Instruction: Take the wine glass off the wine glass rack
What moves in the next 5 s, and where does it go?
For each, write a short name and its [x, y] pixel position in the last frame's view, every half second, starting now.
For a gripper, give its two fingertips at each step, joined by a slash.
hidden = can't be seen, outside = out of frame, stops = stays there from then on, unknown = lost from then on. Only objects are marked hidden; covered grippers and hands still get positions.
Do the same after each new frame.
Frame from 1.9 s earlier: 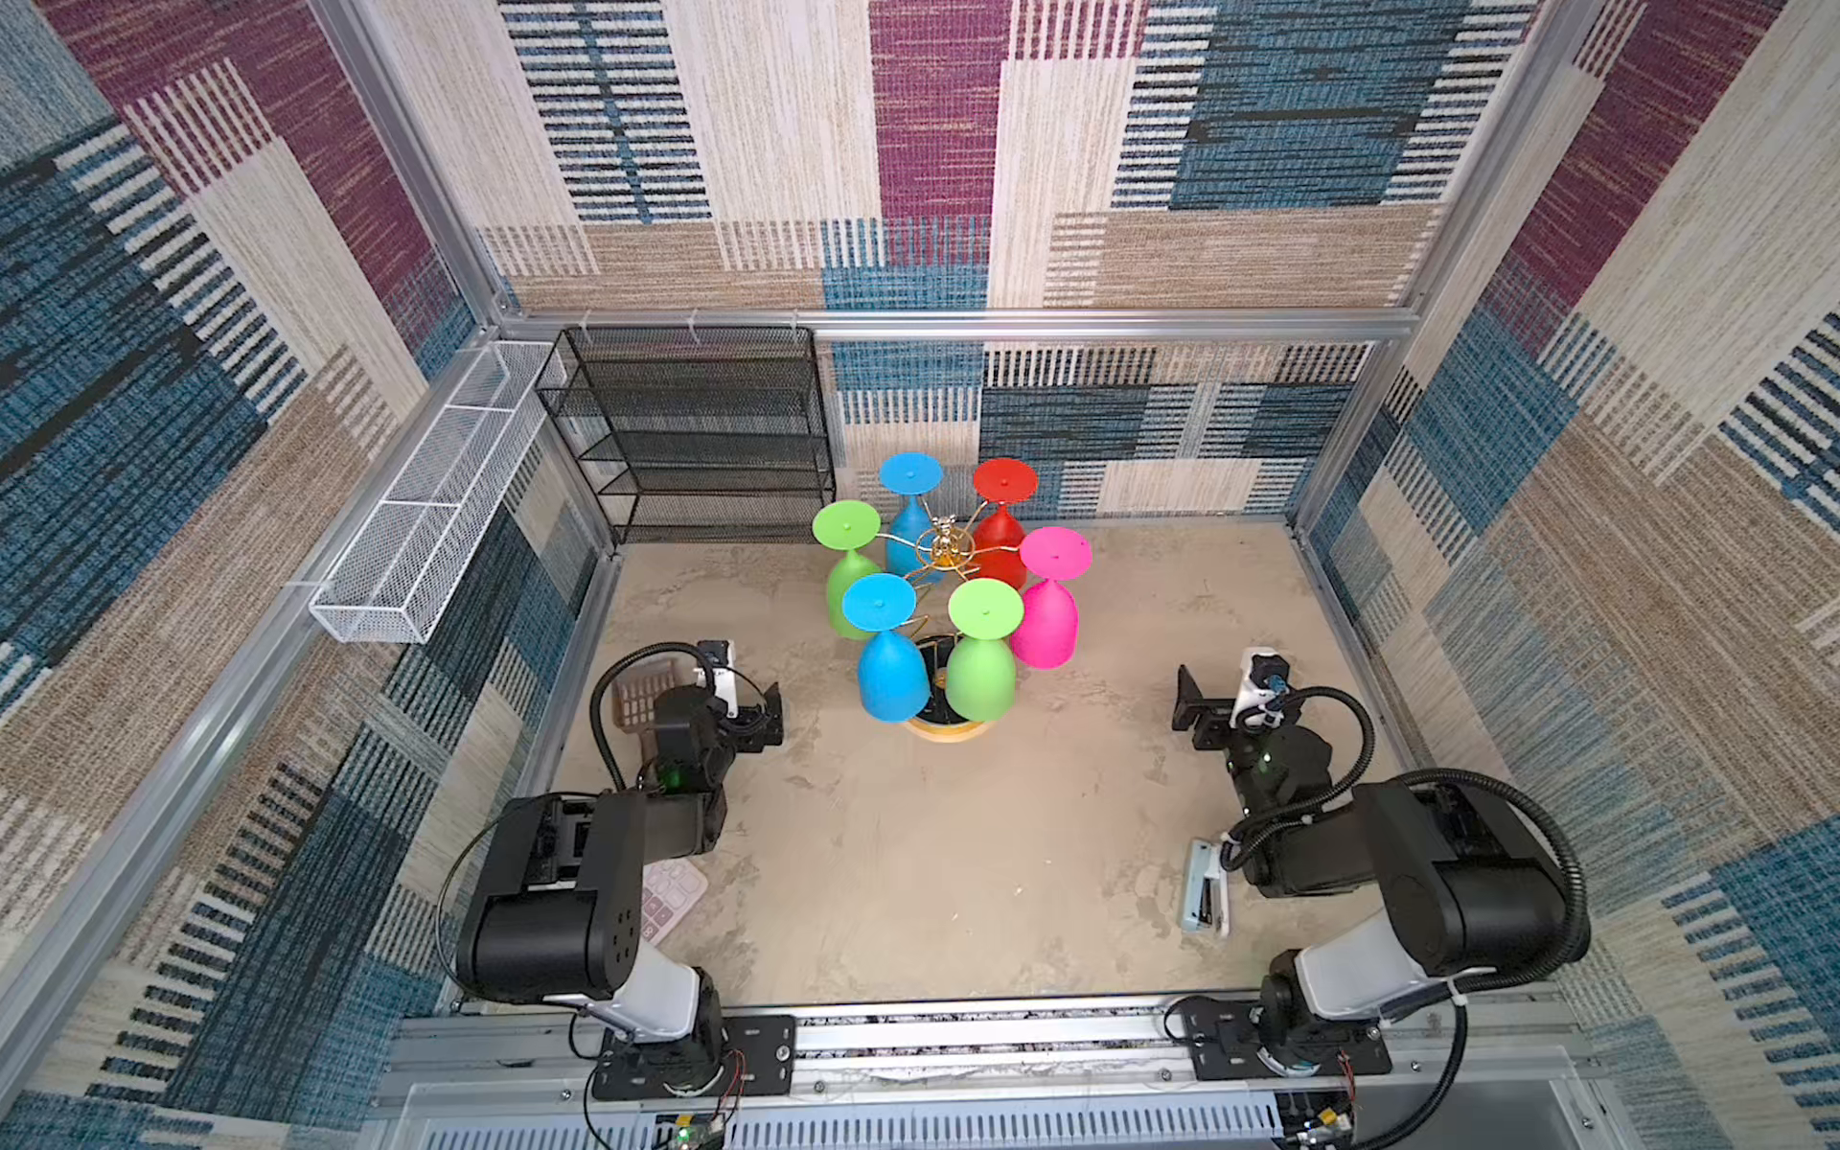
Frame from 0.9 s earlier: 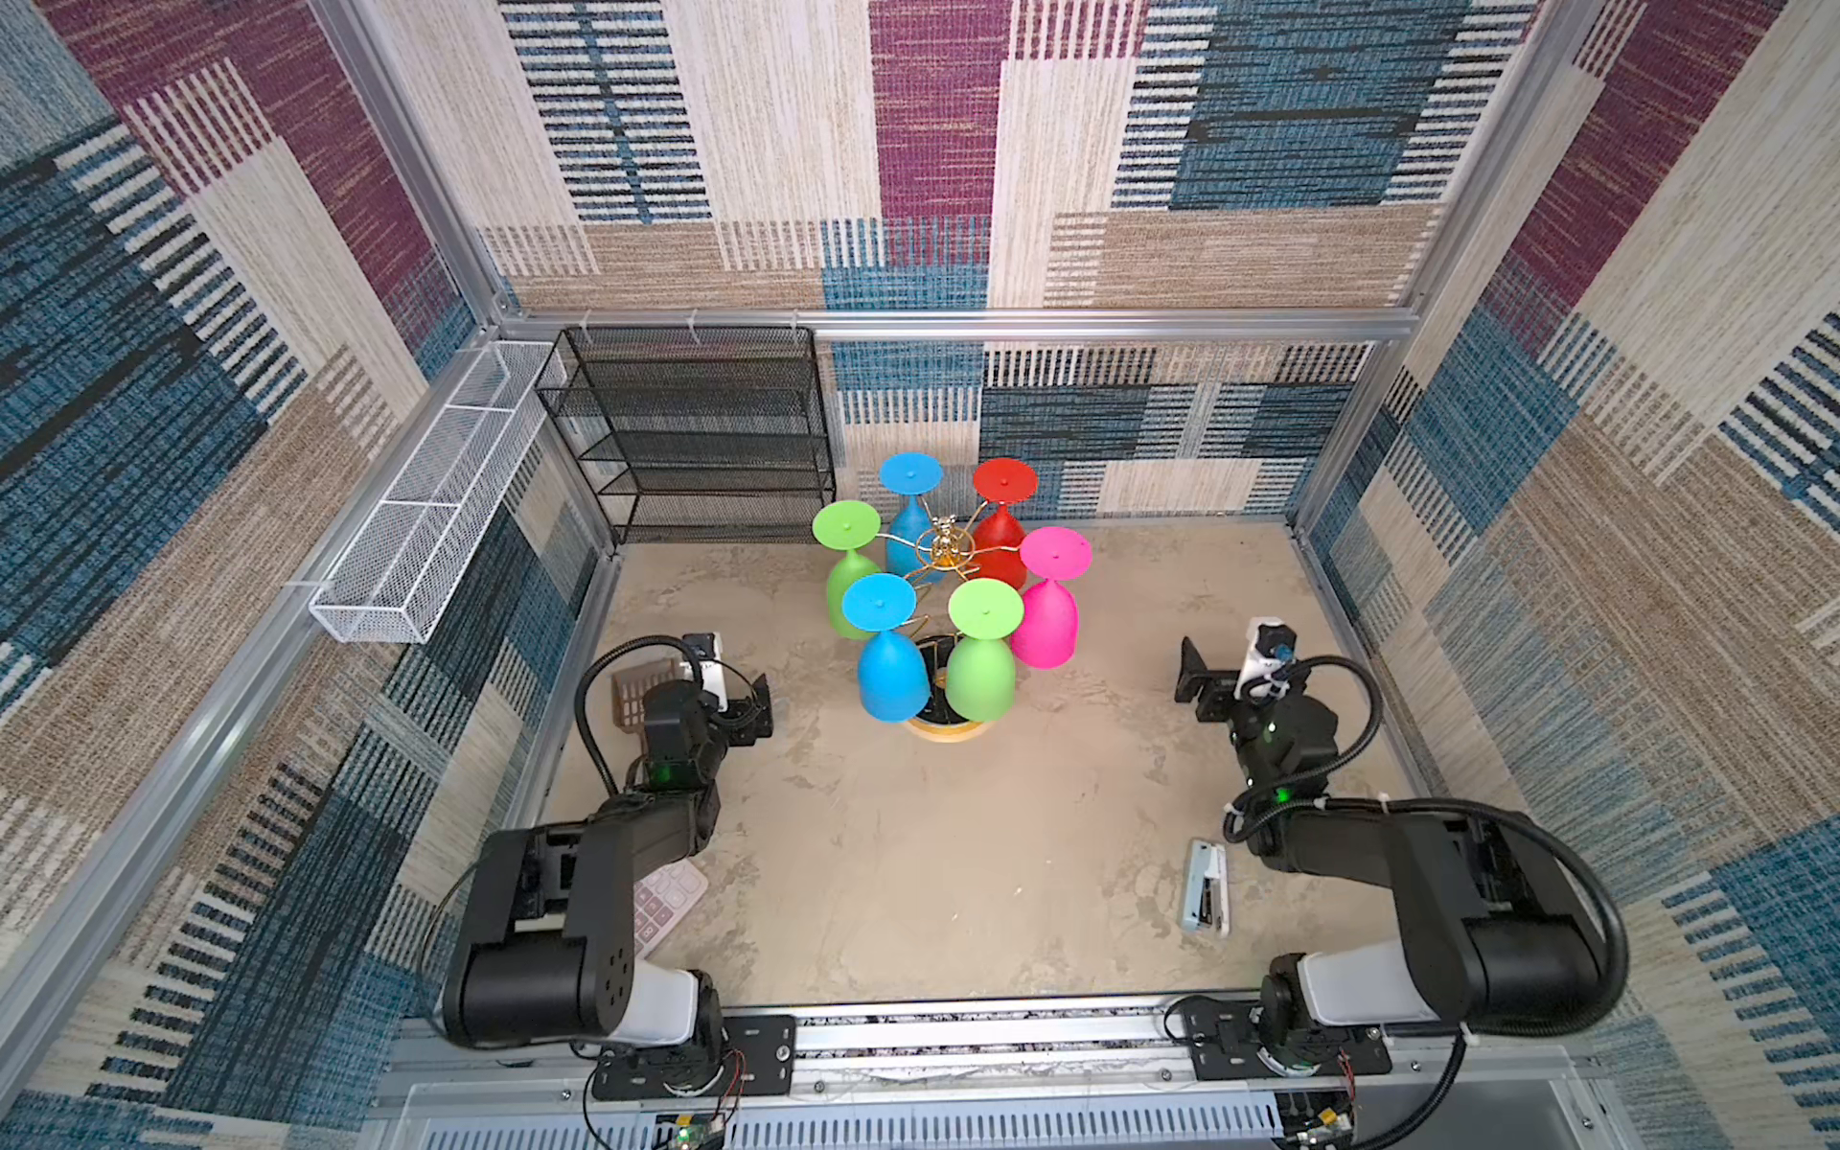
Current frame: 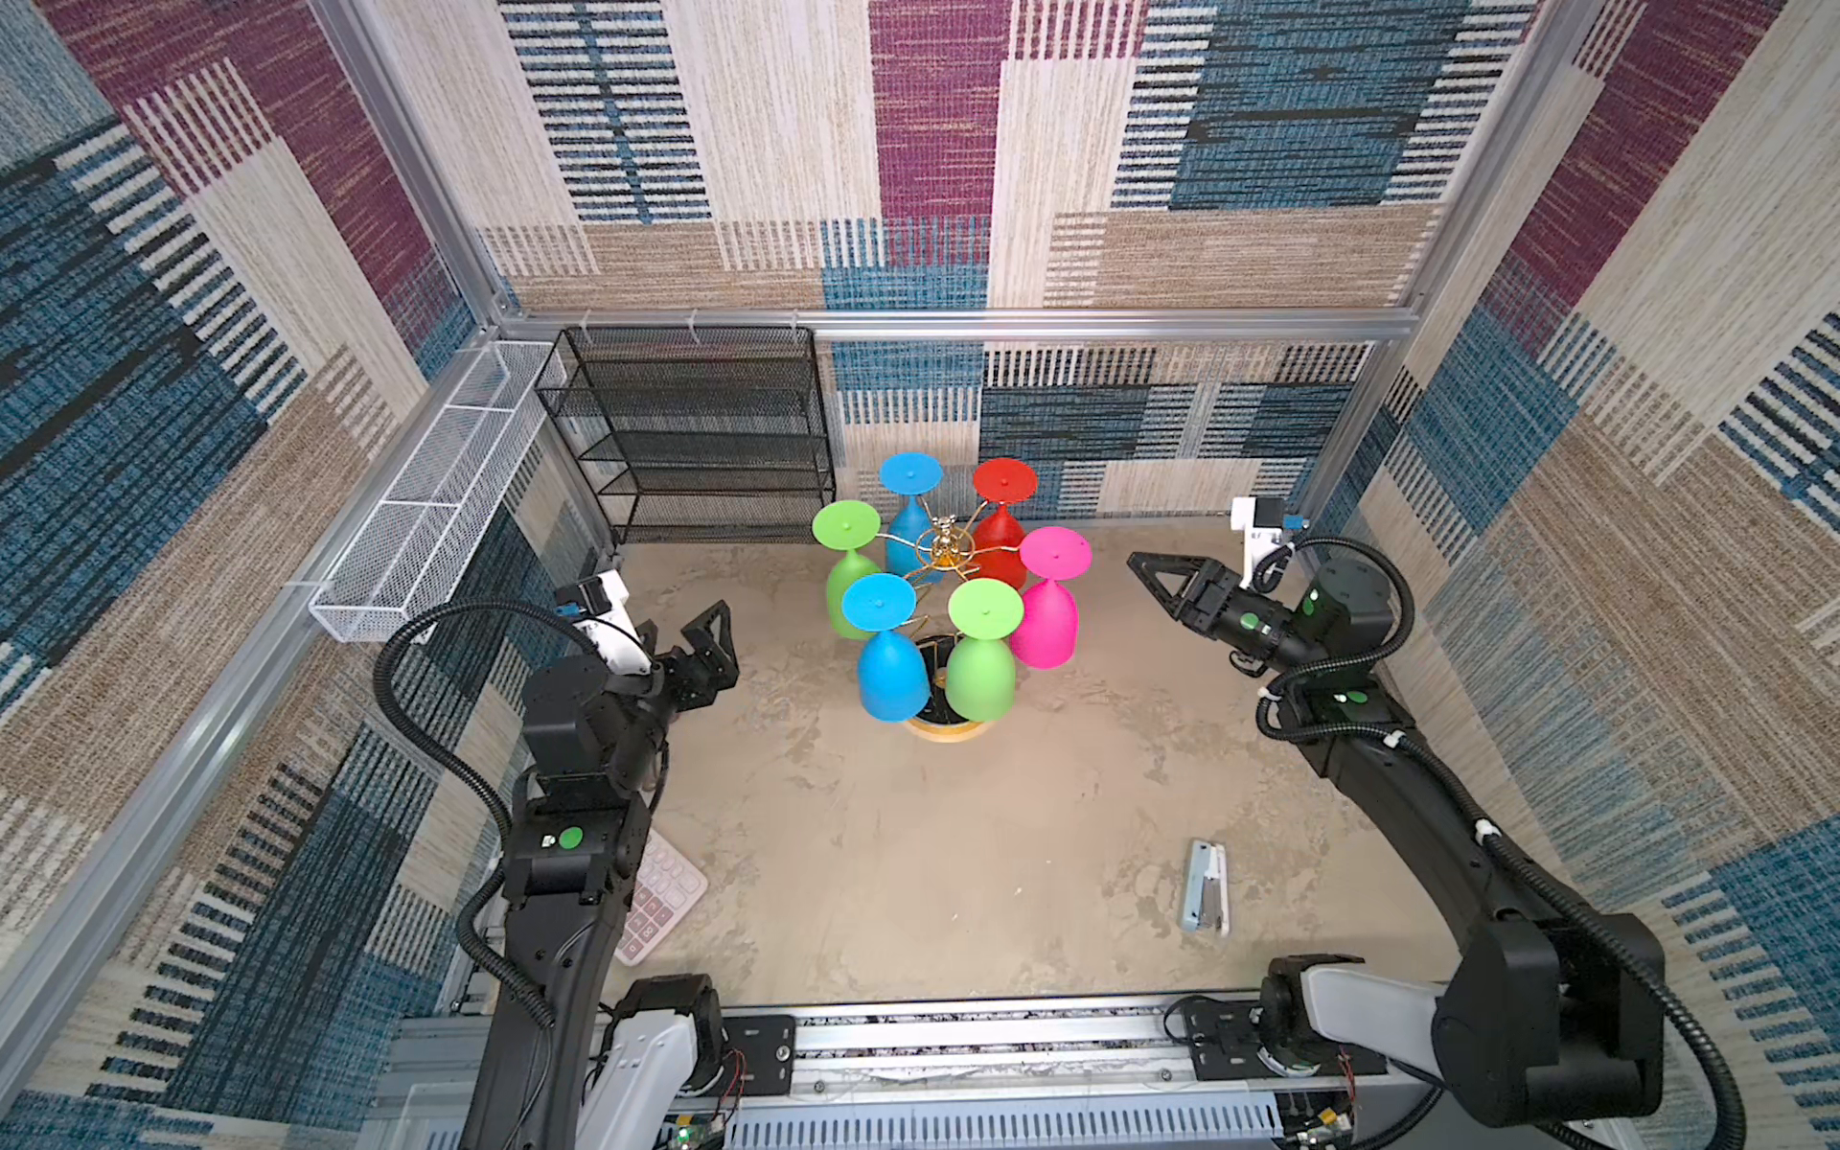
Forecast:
pink wine glass: [1049, 598] [1049, 598] [1041, 592] [1041, 592] [1044, 581] [1045, 577] [1037, 569] [1026, 564] stops
robot's left gripper: [657, 626]/[726, 608] [689, 653]/[753, 640] stops
robot's right gripper: [1131, 557]/[1143, 567] [1080, 550]/[1086, 560] [1071, 540]/[1074, 547] [1070, 540]/[1072, 544] [1073, 539]/[1073, 540] [1073, 537]/[1074, 538] [1063, 525]/[1064, 526] [1046, 521]/[1047, 522] [1035, 524]/[1036, 526] stops

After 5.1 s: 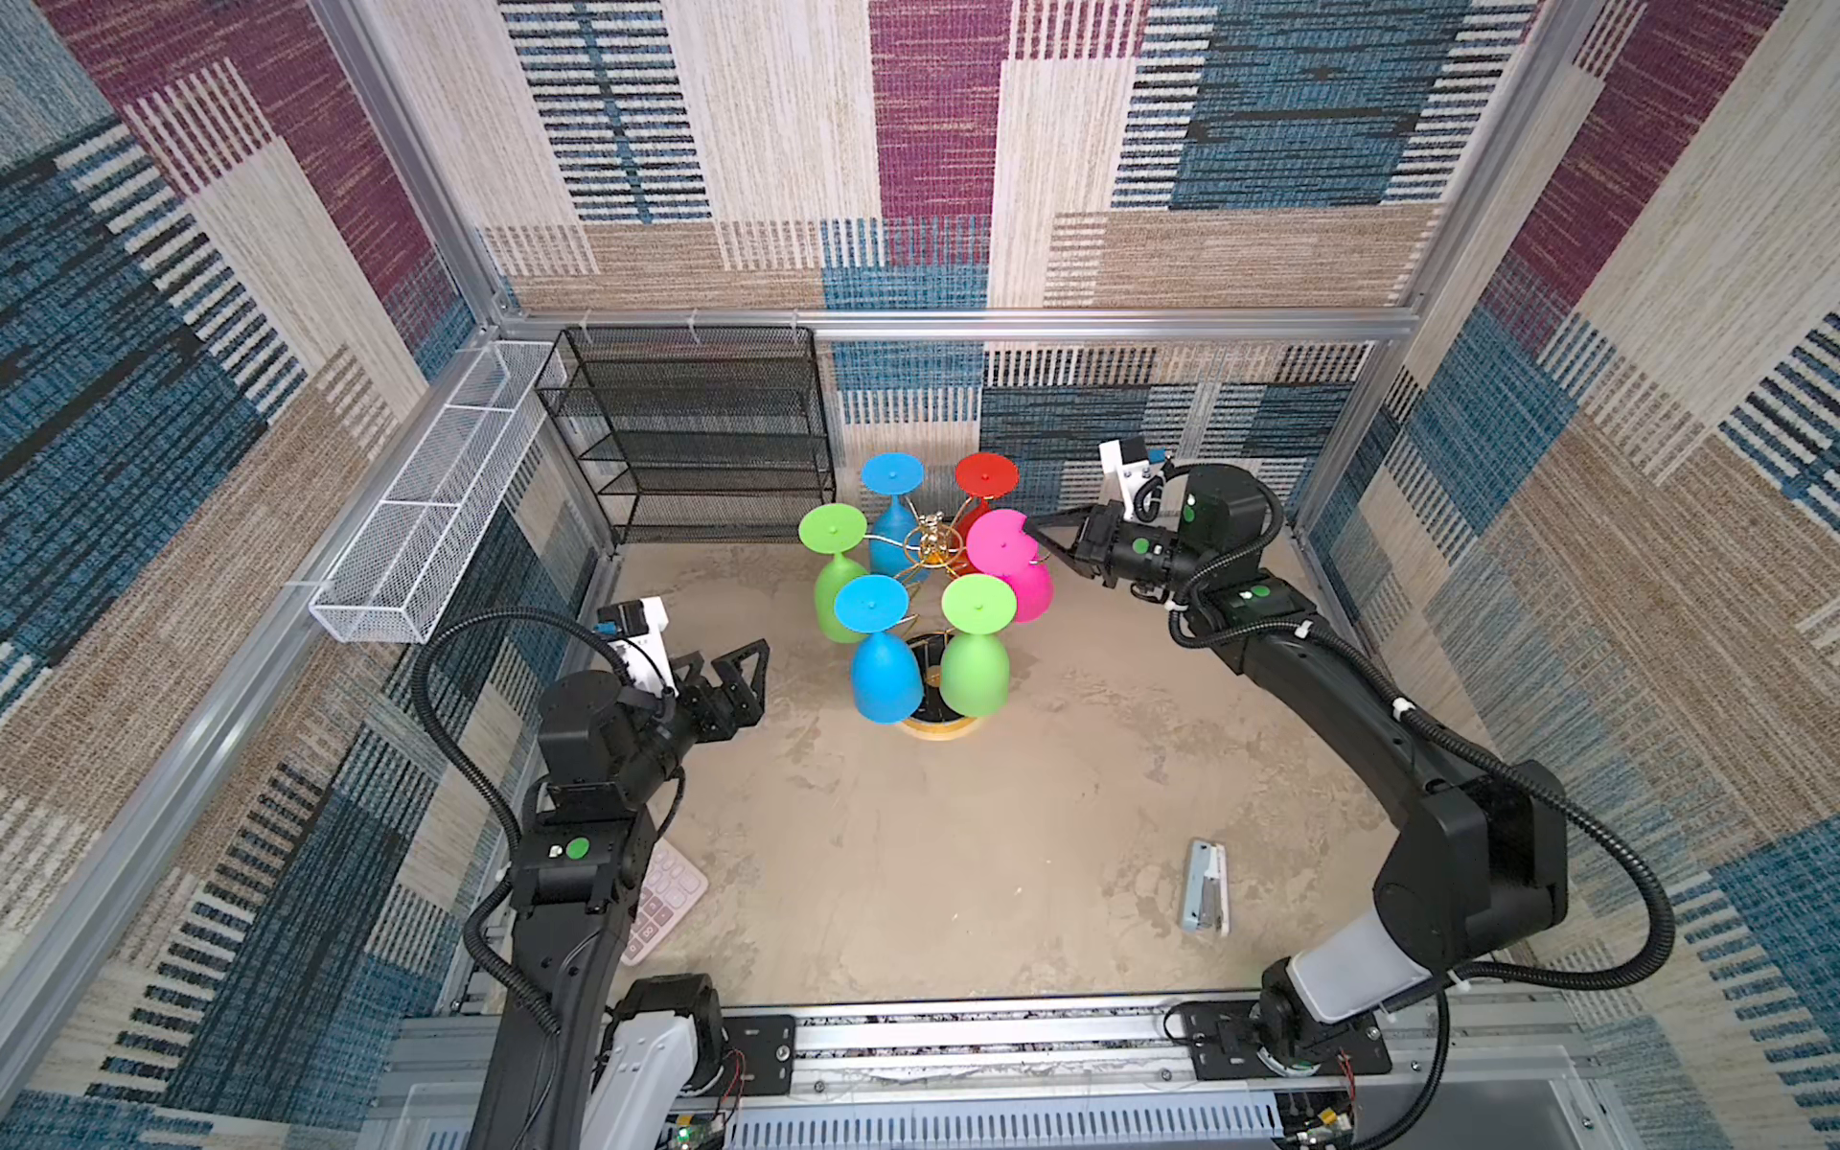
pink wine glass: [1009, 561] [1022, 585] [1060, 590] [1140, 561] [1149, 532] [1100, 536] [1069, 542] [1050, 532] [1026, 523] stops
robot's left gripper: [701, 657]/[764, 645] [700, 657]/[763, 645] [698, 656]/[762, 644] [748, 604]/[789, 604] [910, 572]/[934, 584] [1010, 544]/[1027, 555] [1046, 546]/[1055, 553] [1054, 536]/[1054, 537] [1018, 518]/[1018, 518] stops
robot's right gripper: [1024, 525]/[1025, 526] [1036, 547]/[1037, 549] [1082, 557]/[1083, 559] [1166, 545]/[1167, 546] [1179, 510]/[1181, 511] [1123, 526]/[1125, 525] [1089, 536]/[1091, 535] [1087, 520]/[1090, 517] [1094, 598]/[1156, 551] [1029, 589]/[1093, 521] [996, 561]/[1060, 496]

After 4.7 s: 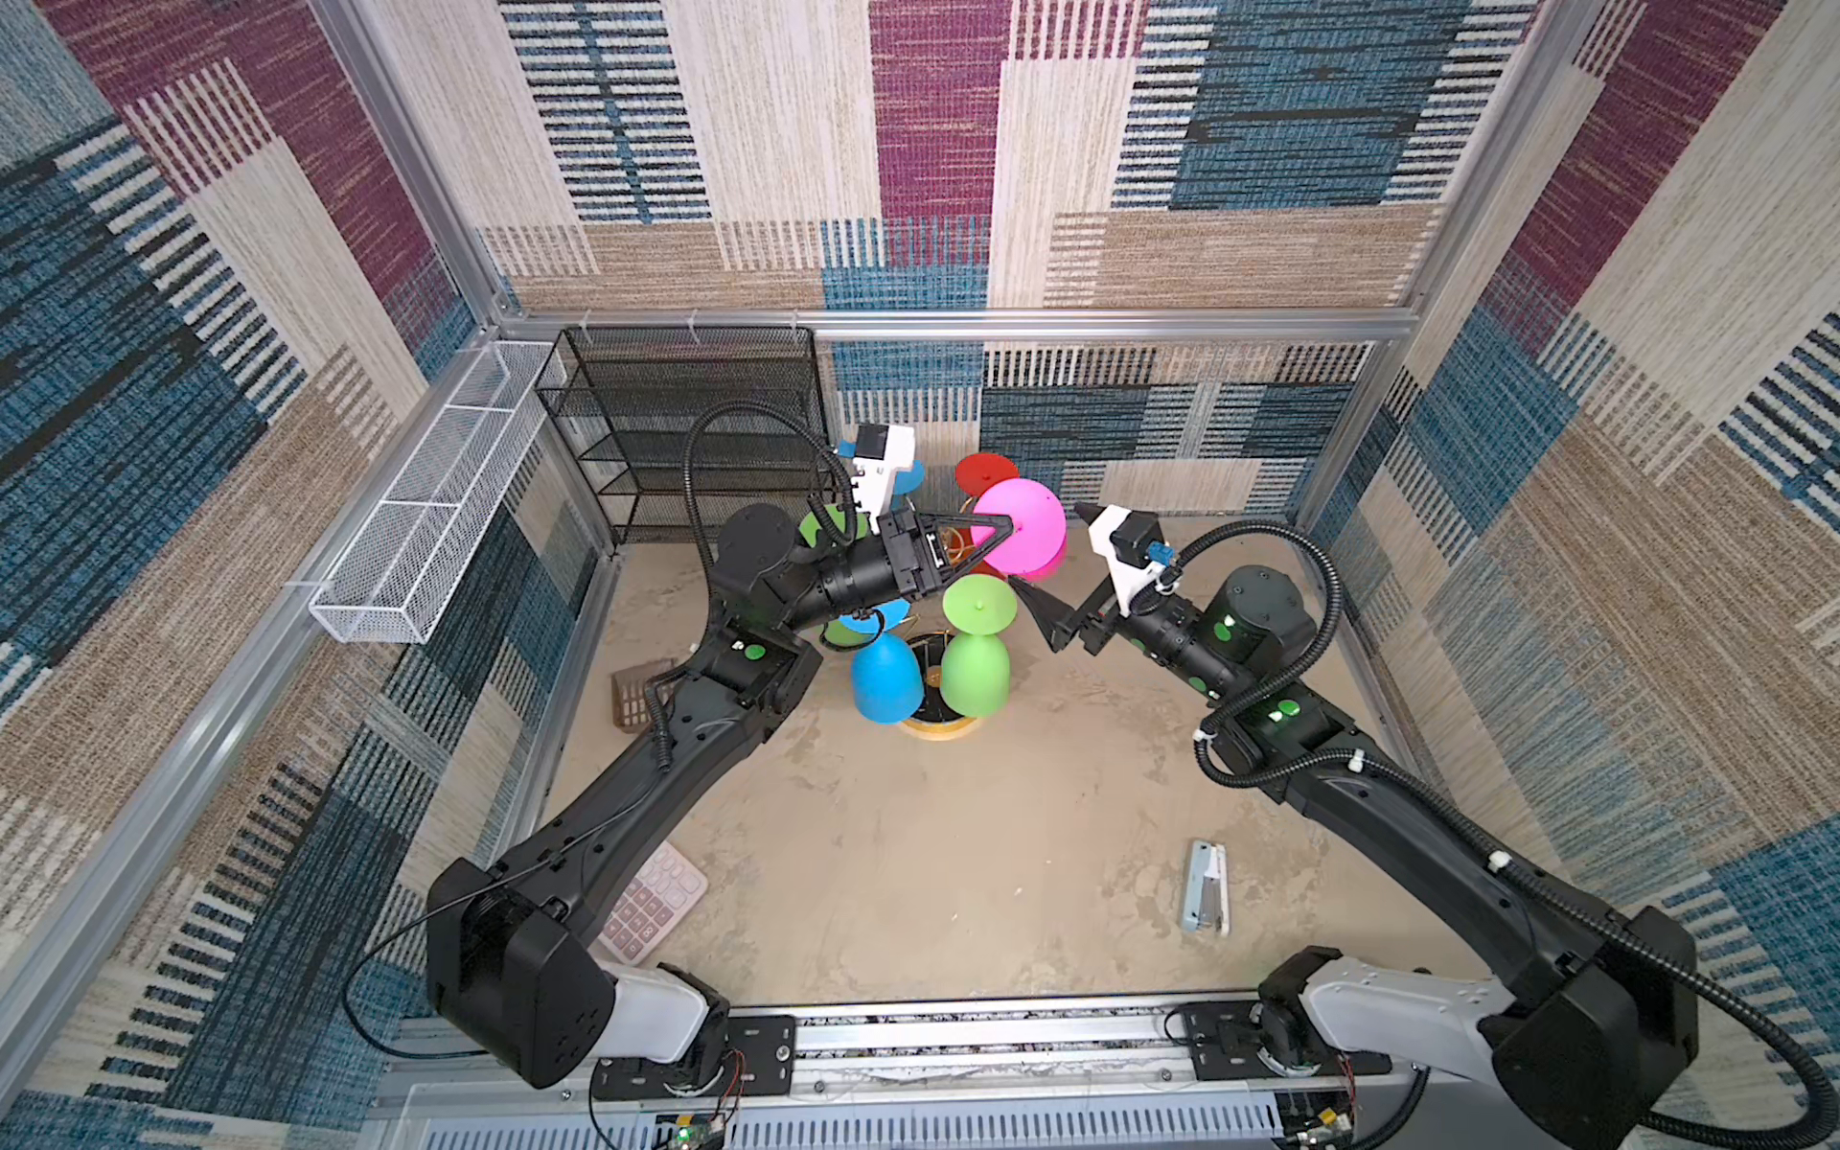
pink wine glass: [1021, 529] [1023, 525] [1026, 521] [1054, 499] [1047, 520] [1041, 540] [1039, 553] [1038, 566] [1040, 558] [1012, 520] [1014, 528]
robot's left gripper: [1011, 525]/[1011, 524] [1009, 523]/[1009, 522] [1008, 518]/[1008, 517] [962, 508]/[966, 502] [918, 498]/[953, 523] [951, 498]/[979, 538] [984, 505]/[1005, 546] [998, 513]/[1003, 522] [977, 497]/[979, 500] [907, 495]/[909, 496] [933, 540]/[935, 540]
robot's right gripper: [1010, 575]/[1074, 507] [991, 553]/[1054, 489] [993, 549]/[1042, 498] [1030, 520]/[1087, 477] [1044, 566]/[1098, 529] [1022, 588]/[1073, 553] [1016, 602]/[1066, 566] [1012, 608]/[1062, 573] [1022, 591]/[1088, 542] [1081, 607]/[1146, 541] [1042, 649]/[1093, 575]

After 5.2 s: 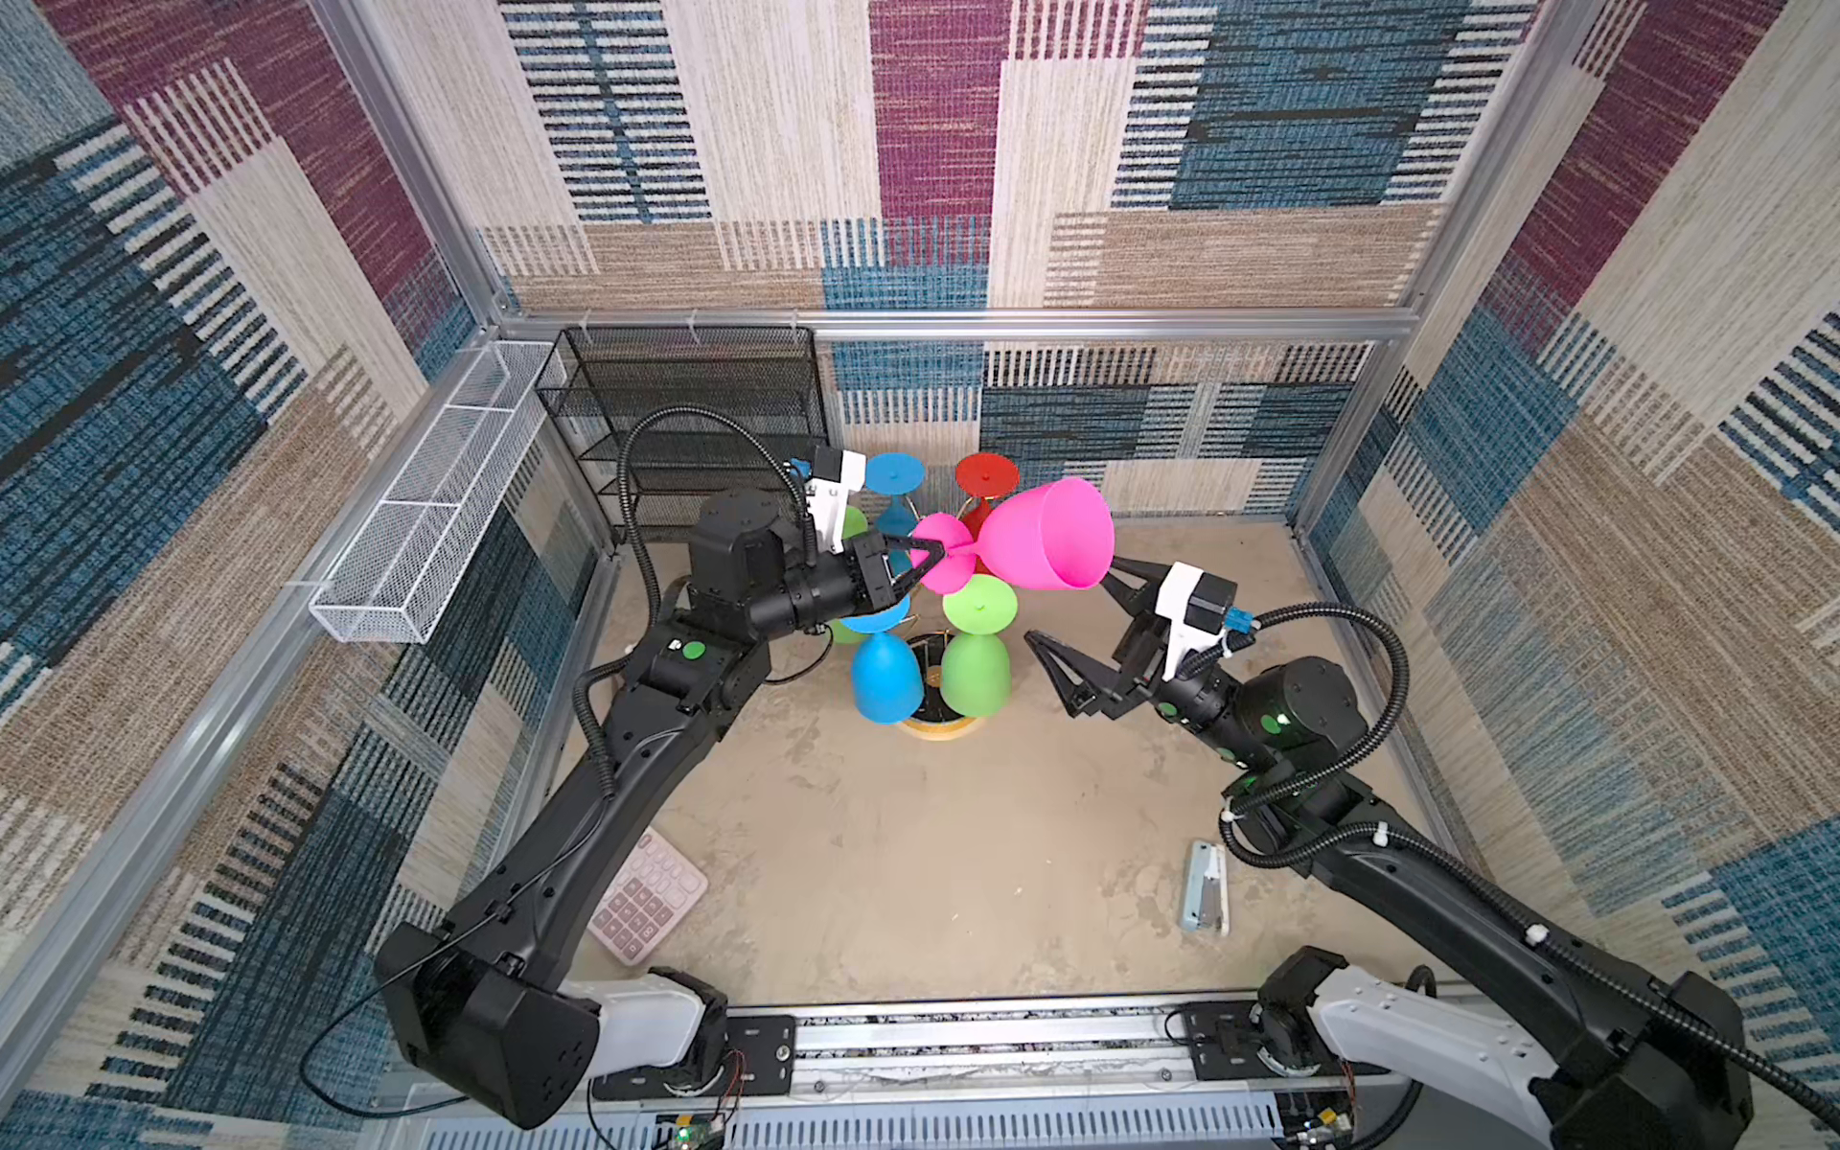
pink wine glass: [1026, 538] [1031, 551] [1032, 553] [1085, 545] [1151, 537] [1179, 545] [1144, 563] [1101, 553] [1090, 559] [1092, 577] [1093, 589]
robot's left gripper: [940, 550]/[942, 549] [947, 566]/[949, 566] [953, 571]/[954, 571] [953, 571]/[959, 568] [840, 545]/[881, 550] [699, 603]/[782, 611] [665, 661]/[749, 660] [650, 676]/[736, 671] stops
robot's right gripper: [1029, 630]/[1081, 554] [1015, 592]/[1069, 513] [1004, 578]/[1048, 510] [1009, 562]/[1049, 503] [1115, 478]/[1181, 454] [1152, 541]/[1214, 543] [1124, 546]/[1178, 551] [1085, 533]/[1133, 535] [1075, 536]/[1123, 539] [1075, 558]/[1123, 561] [1070, 569]/[1129, 573]

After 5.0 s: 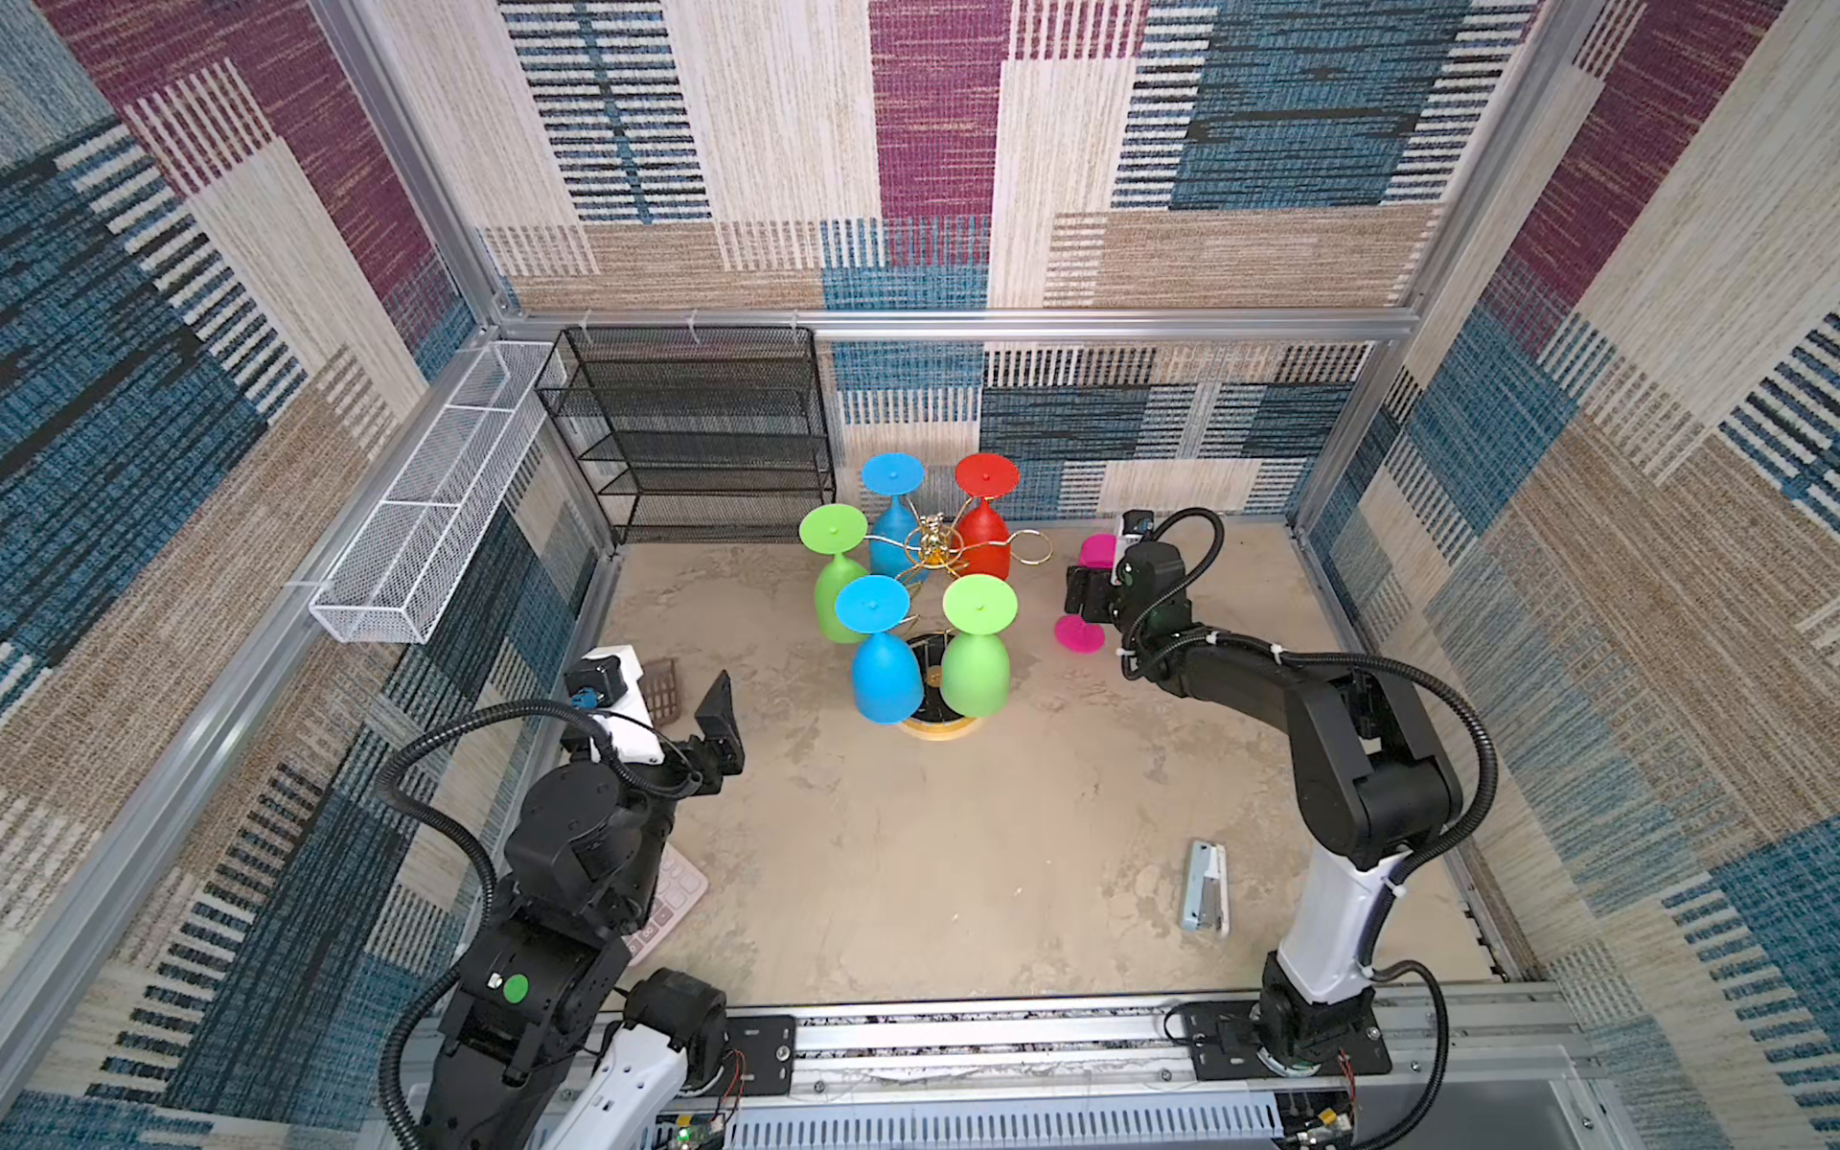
green wine glass: [975, 647] [975, 647] [975, 647] [975, 647] [975, 647] [975, 647] [975, 645] [978, 633] [980, 613] [977, 604] [969, 600]
robot's left gripper: [638, 683]/[726, 675] [642, 682]/[728, 674] [651, 673]/[736, 662] [681, 647]/[761, 638] [707, 648]/[781, 642] stops
robot's right gripper: [1070, 570]/[1130, 573] [1070, 575]/[1134, 580] [1086, 566]/[1152, 572] [1119, 570]/[1163, 567] [1041, 629]/[1057, 628] [1014, 613]/[1024, 615] [1003, 611]/[1010, 613] [1005, 608]/[1008, 609] [1011, 600]/[1012, 601] [1008, 591]/[1008, 592] [999, 585]/[1000, 586]

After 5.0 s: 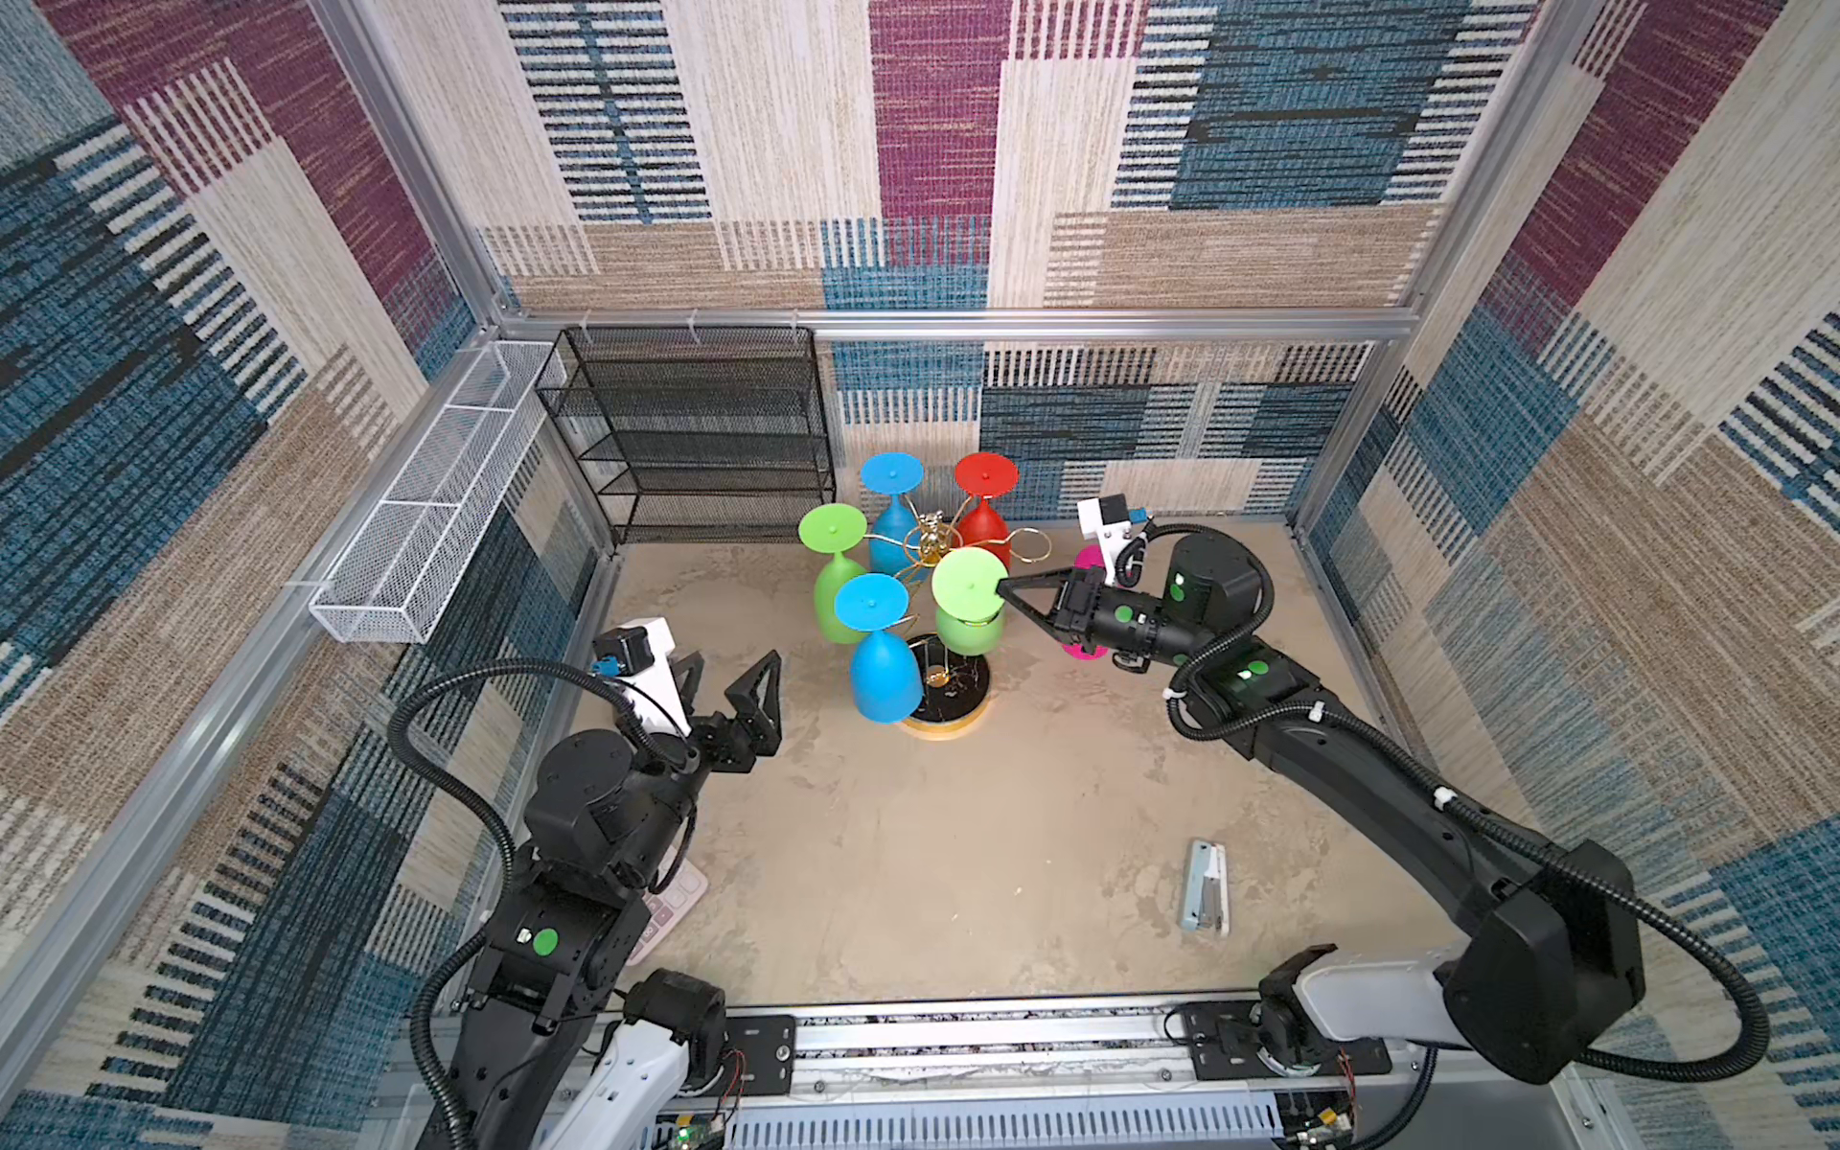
green wine glass: [969, 601] [966, 591] [961, 589] [965, 607] [980, 625] [1014, 636] [1071, 599] [1071, 545] [1017, 541] [978, 543] [954, 539]
robot's left gripper: [702, 657]/[776, 655] [701, 655]/[775, 653] [700, 655]/[775, 653] [701, 655]/[775, 653] [703, 654]/[776, 651] [711, 637]/[781, 631] [805, 603]/[847, 614] [901, 574]/[918, 590] [955, 566]/[967, 583] [973, 562]/[975, 565] [950, 543]/[951, 543]
robot's right gripper: [1000, 585]/[1001, 586] [997, 570]/[997, 572] [988, 574]/[989, 575] [995, 595]/[996, 596] [1008, 616]/[1009, 617] [1036, 637]/[1036, 638] [1099, 614]/[1101, 614] [1106, 544]/[1108, 543] [1045, 563]/[1046, 561] [1011, 576]/[1013, 575] [1023, 596]/[1059, 554]

